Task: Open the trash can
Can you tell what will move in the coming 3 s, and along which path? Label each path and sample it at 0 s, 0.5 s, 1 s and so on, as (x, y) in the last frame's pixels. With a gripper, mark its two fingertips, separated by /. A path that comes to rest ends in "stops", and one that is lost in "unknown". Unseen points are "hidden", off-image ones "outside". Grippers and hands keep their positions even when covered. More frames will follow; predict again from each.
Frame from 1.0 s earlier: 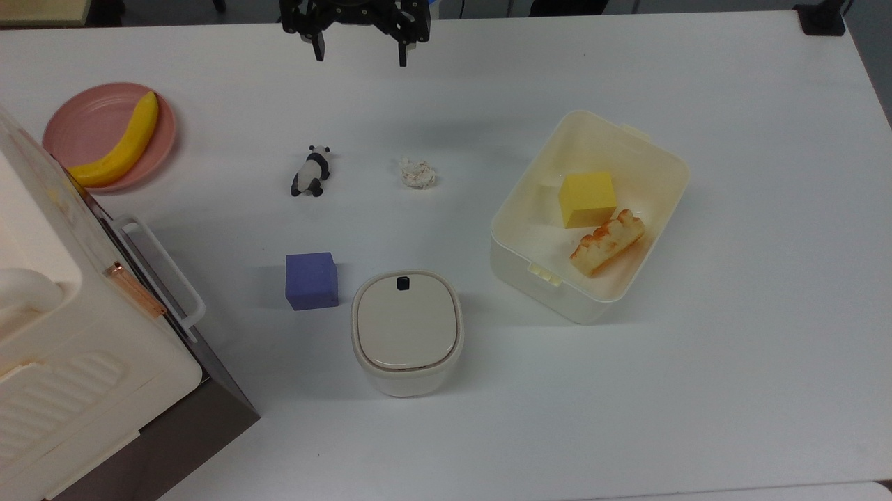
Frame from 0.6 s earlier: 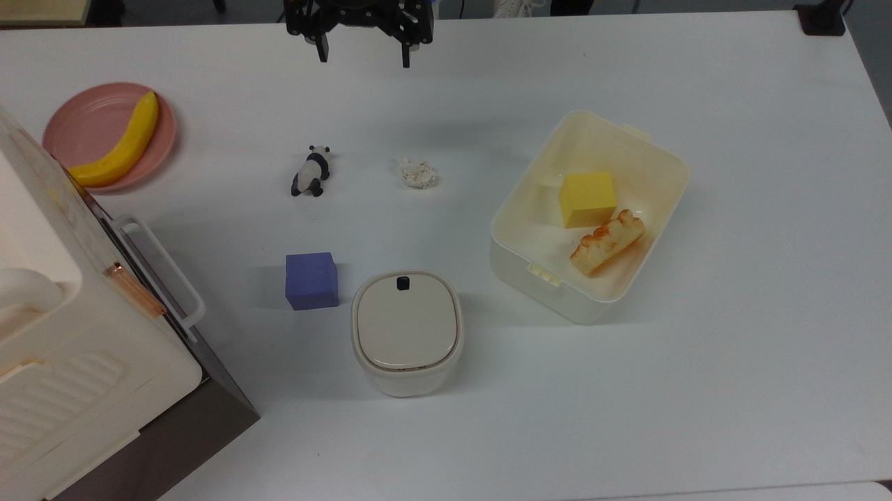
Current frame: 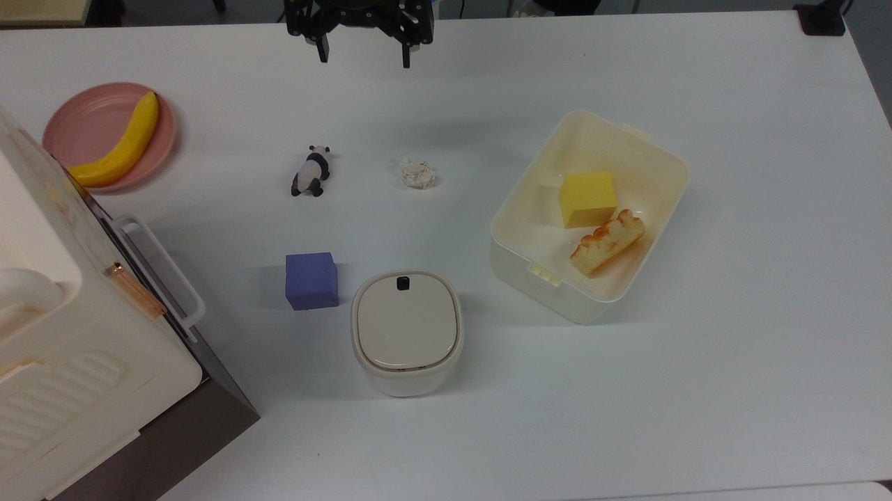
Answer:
white trash can lid: (407, 321) (407, 321) (407, 321) (407, 321) (407, 322) (408, 323) (408, 341)
gripper: (331, 58)/(405, 63) (351, 82)/(399, 83) (373, 177)/(389, 177) (379, 275)/(394, 275) (384, 293)/(399, 293) (385, 291)/(400, 292) (358, 190)/(398, 190)

